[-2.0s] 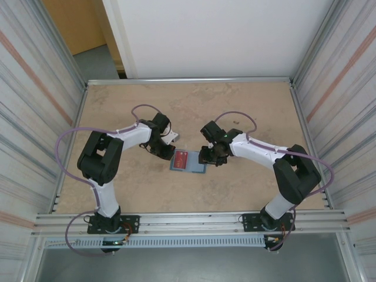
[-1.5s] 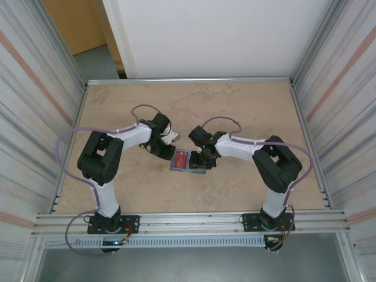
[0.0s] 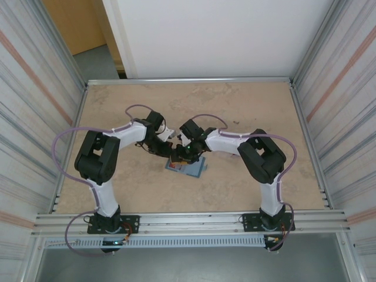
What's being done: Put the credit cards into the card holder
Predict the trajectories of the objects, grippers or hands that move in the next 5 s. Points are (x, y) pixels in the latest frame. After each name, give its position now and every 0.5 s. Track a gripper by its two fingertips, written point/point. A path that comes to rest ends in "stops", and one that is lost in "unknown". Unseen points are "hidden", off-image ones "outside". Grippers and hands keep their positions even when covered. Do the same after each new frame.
robot's left gripper: (171, 156)/(171, 156) (164, 150)/(165, 150) (165, 144)/(165, 144) (171, 153)/(171, 154) (179, 134)/(179, 134) (213, 135)/(214, 135) (224, 145)/(224, 145) stops
robot's right gripper: (173, 162)/(179, 163) (162, 156)/(168, 157) (183, 148)/(189, 149) (205, 152)/(213, 153) (233, 140)/(247, 144) (244, 143)/(258, 149) (239, 144)/(252, 150) (238, 146)/(250, 150) (237, 147)/(250, 151) (239, 147)/(250, 150) (241, 146)/(246, 147)

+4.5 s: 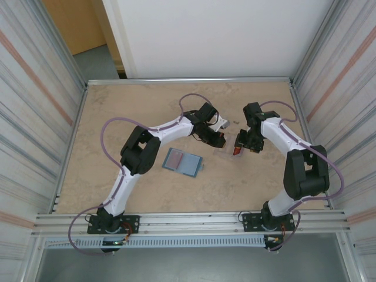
red credit card: (238, 147) (239, 147) (239, 148) (239, 148) (240, 148) (240, 148) (240, 148) (240, 148) (240, 146) (240, 142) (225, 146)
robot's left gripper: (224, 147)/(224, 147) (224, 147)/(224, 147) (224, 147)/(224, 147) (224, 147)/(224, 147) (225, 147)/(225, 147) (225, 147)/(225, 147) (225, 147)/(225, 147) (225, 147)/(225, 147) (225, 147)/(225, 147) (225, 147)/(225, 147) (217, 132)/(220, 133)
robot's right gripper: (239, 147)/(250, 150) (241, 146)/(246, 147) (242, 145)/(245, 146) (242, 146)/(246, 147) (243, 146)/(245, 146) (243, 146)/(246, 147) (243, 146)/(246, 146) (243, 145)/(244, 145) (243, 144)/(243, 144) (241, 138)/(241, 138) (236, 140)/(236, 140)

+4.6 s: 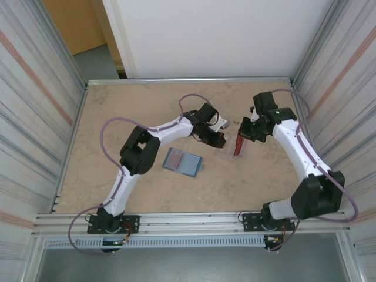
red credit card: (240, 142) (221, 147) (203, 153) (189, 158) (185, 161) (185, 162) (186, 163) (186, 163) (185, 162) (184, 161) (183, 160)
robot's left gripper: (224, 147)/(224, 147) (208, 129)/(211, 131) (162, 138)/(162, 138) (166, 153)/(166, 153) (168, 157)/(168, 157) stops
robot's right gripper: (242, 135)/(242, 135) (230, 141)/(230, 141) (203, 149)/(203, 149) (189, 161)/(189, 161) (187, 161)/(187, 161) (187, 161)/(187, 161) (188, 162)/(188, 162) (188, 162)/(188, 162) (188, 162)/(188, 162) (187, 161)/(187, 161) (186, 159)/(186, 159)

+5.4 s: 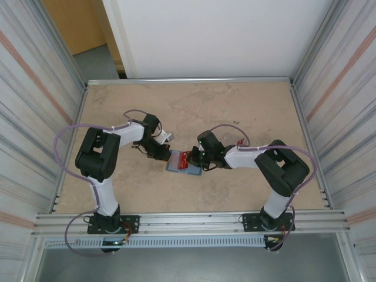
blue card holder: (184, 163) (187, 164) (189, 164) (189, 164) (189, 165) (189, 165) (189, 165) (190, 165) (192, 163) (194, 162) (195, 162)
robot's left gripper: (170, 161)/(170, 161) (172, 163)/(173, 163) (172, 163)/(173, 163) (173, 163)/(173, 163) (173, 163)/(173, 163) (169, 159)/(171, 159) (163, 160)/(173, 159) (171, 164)/(180, 160) (177, 162)/(184, 158) (183, 161)/(188, 157) (190, 161)/(194, 157)
robot's right gripper: (187, 160)/(187, 160) (188, 163)/(191, 164) (187, 162)/(192, 164) (183, 162)/(188, 163) (182, 163)/(187, 164) (187, 160)/(194, 162) (202, 165)/(209, 167) (202, 168)/(208, 169) (201, 168)/(207, 169) (199, 167)/(205, 168) (202, 165)/(207, 166)

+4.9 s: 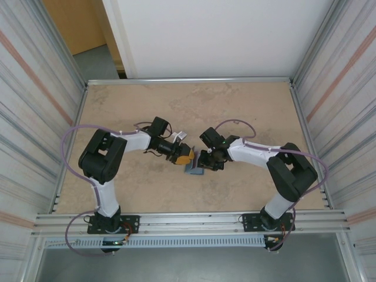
blue card holder: (195, 162) (196, 163) (197, 164) (197, 164) (196, 163) (194, 162) (192, 161) (188, 149) (189, 131) (178, 126) (170, 130)
robot's left gripper: (190, 161)/(193, 158) (197, 164)/(200, 160) (199, 166)/(202, 162) (198, 166)/(201, 162) (198, 166)/(201, 162) (197, 164)/(200, 160) (195, 162)/(199, 158) (174, 128)/(181, 132) (156, 126)/(162, 129) (160, 128)/(162, 133) (162, 127)/(163, 130)
robot's right gripper: (201, 166)/(206, 167) (210, 164)/(215, 166) (208, 171)/(213, 174) (202, 168)/(207, 172) (201, 169)/(205, 173) (199, 170)/(200, 170) (198, 168)/(198, 168) (193, 155)/(193, 155) (196, 137)/(196, 137) (188, 133)/(188, 133) (177, 136)/(177, 136)

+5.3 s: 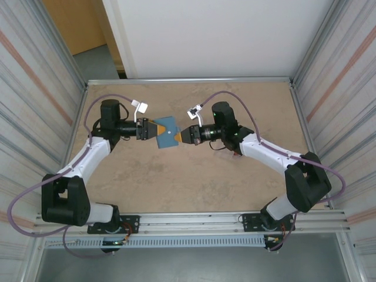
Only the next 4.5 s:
robot's right gripper: (176, 138)/(176, 138) (174, 139)/(174, 139) (174, 139)/(174, 139) (181, 139)/(183, 138) (192, 131)/(194, 130) (179, 135)/(180, 134) (174, 137)/(174, 136) (173, 134)/(174, 134) (170, 133)/(172, 132) (168, 137)/(170, 136)

